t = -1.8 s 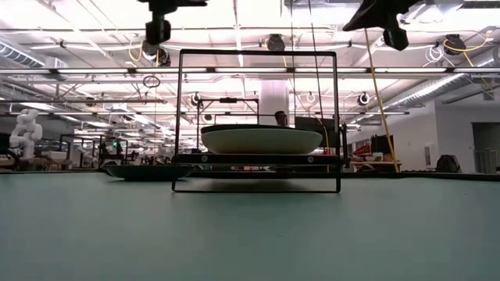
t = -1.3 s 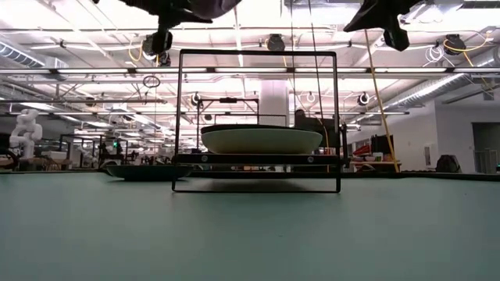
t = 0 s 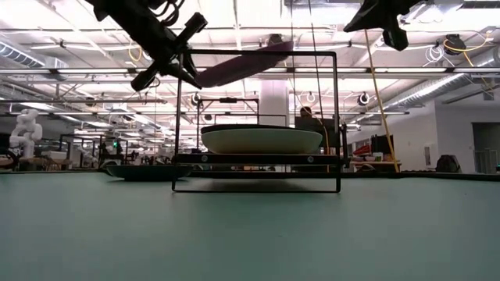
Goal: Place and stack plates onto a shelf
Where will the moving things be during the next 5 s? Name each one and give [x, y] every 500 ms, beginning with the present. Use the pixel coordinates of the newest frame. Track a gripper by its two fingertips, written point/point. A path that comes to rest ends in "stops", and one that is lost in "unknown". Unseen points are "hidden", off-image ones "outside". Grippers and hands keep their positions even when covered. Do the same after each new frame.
pale green plate: [262, 141] [262, 141] [262, 141] [262, 141] [262, 141] [262, 141] [265, 141] [267, 141] [270, 141] stops
purple plate: [245, 65] [245, 79] [256, 98] [262, 113] [259, 121] [259, 127] [262, 128] [264, 128] stops
robot's left gripper: [203, 86]/[203, 86] [196, 97]/[197, 97] [214, 113]/[216, 112] [215, 117]/[217, 115] [209, 123]/[212, 120] [204, 130]/[215, 122] [202, 122]/[215, 111] [205, 115]/[207, 113] [207, 128]/[207, 128] [206, 116]/[206, 116] [210, 102]/[210, 102]
robot's right gripper: [345, 33]/[345, 33] [344, 35]/[344, 35] [344, 37]/[344, 37] [344, 37]/[344, 37] [344, 37]/[344, 37] [344, 37]/[344, 37] [354, 41]/[354, 41] [357, 42]/[357, 42] [358, 42]/[358, 42] [405, 50]/[406, 53] outside

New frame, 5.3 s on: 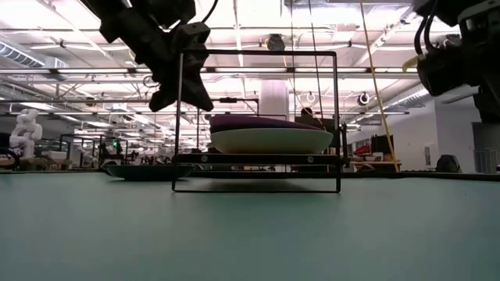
purple plate: hidden hidden hidden hidden hidden hidden hidden [494, 23] hidden hidden [313, 8]
robot's left gripper: [211, 109]/[211, 108] [216, 123]/[216, 123] [223, 116]/[223, 116] [219, 110]/[219, 110] [205, 101]/[205, 101] [170, 106]/[170, 106] [160, 115]/[160, 115] [146, 123]/[149, 122] [129, 129]/[137, 127] [124, 131]/[132, 130] [124, 131]/[132, 130]
robot's right gripper: outside outside outside outside outside outside outside outside outside outside [334, 38]/[334, 38]

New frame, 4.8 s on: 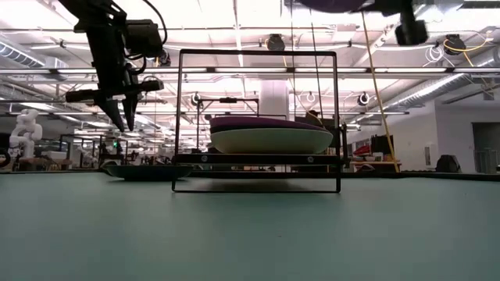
purple plate: [332, 1] [289, 18] [268, 33] [254, 69] [248, 94] [251, 107] hidden hidden hidden hidden hidden
robot's left gripper: [124, 131]/[132, 130] [124, 131]/[132, 130] [125, 131]/[132, 130] [113, 133]/[121, 132] stops
robot's right gripper: [344, 13]/[344, 13] [321, 45]/[321, 45] [296, 61]/[296, 61] [282, 91]/[282, 91] [280, 117]/[280, 117] [287, 124]/[287, 124] [286, 128]/[286, 128] [281, 134]/[281, 134] [282, 135]/[284, 139] [284, 122]/[289, 129] [293, 105]/[299, 112]

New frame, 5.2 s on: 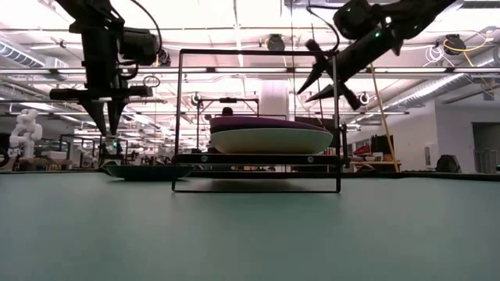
dark green plate: [149, 172] [149, 172] [149, 172] [149, 169] [148, 164] [148, 159] [148, 126] [153, 88] [165, 64] [171, 54] [172, 52]
robot's left gripper: [106, 135]/[114, 134] [104, 150]/[117, 149] [102, 163]/[115, 163] [101, 174]/[114, 175] [113, 169]/[115, 169] [114, 154]/[115, 154] [110, 121]/[110, 121] [113, 97]/[114, 97] [129, 82]/[130, 82] [135, 77]/[135, 77] [135, 77]/[135, 77]
robot's right gripper: [300, 94]/[306, 101] [309, 81]/[315, 89] [309, 81]/[314, 88] [309, 81]/[314, 89] [309, 81]/[314, 89] [309, 82]/[315, 89] [309, 82]/[315, 89] [309, 79]/[314, 87] [333, 111]/[333, 111] [333, 128]/[333, 129] [337, 133]/[337, 133]

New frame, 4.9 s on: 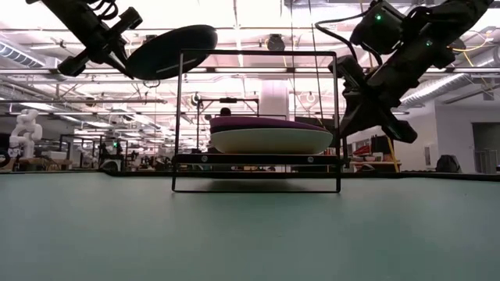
pale green plate: [272, 141] [269, 141] [256, 141] stops
dark navy plate: [270, 136] [266, 136] [255, 136] stops
purple plate: [268, 129] [266, 129] [254, 129] stops
dark green plate: [172, 52] [173, 52] [184, 30] [212, 24] [236, 51] [248, 79] [251, 96] [254, 113] [255, 122] stops
robot's left gripper: [135, 77]/[135, 77] [135, 77]/[136, 76] [149, 63]/[150, 63] [171, 59]/[172, 58] [200, 89]/[200, 89] [202, 107]/[202, 107] [200, 118]/[202, 116] [200, 120]/[204, 116] [197, 116]/[211, 104] [199, 109]/[210, 99] [191, 118]/[197, 114]
robot's right gripper: [338, 132]/[338, 133] [330, 134]/[330, 134] [322, 135]/[322, 135] [321, 130]/[321, 130] [335, 116]/[335, 116] [339, 99]/[339, 99] [338, 97]/[338, 97] [338, 97]/[338, 97] [338, 88]/[338, 88] [334, 62]/[334, 62] [335, 62]/[335, 62]

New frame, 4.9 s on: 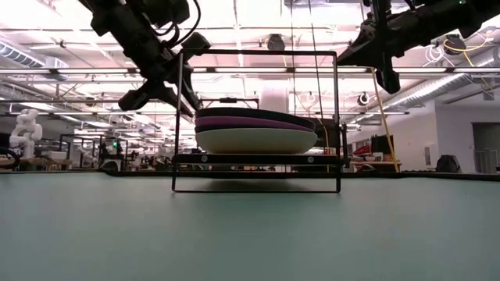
robot's left gripper: [193, 115]/[198, 111] [194, 119]/[200, 115] [194, 120]/[200, 116] [207, 52]/[210, 47] [192, 8]/[192, 8] [182, 12]/[182, 11] [148, 54]/[148, 54] [138, 62]/[138, 62] [138, 61]/[138, 61] [113, 29]/[113, 29] [115, 52]/[115, 52]
robot's right gripper: [335, 62]/[335, 62] [335, 62]/[335, 62] [334, 61]/[334, 61] [327, 36]/[327, 36] [328, 33]/[328, 33] [332, 19]/[332, 19] [343, 48]/[343, 48] [359, 77]/[359, 77] [364, 88]/[364, 88] [374, 97]/[374, 97] [382, 91]/[382, 91]

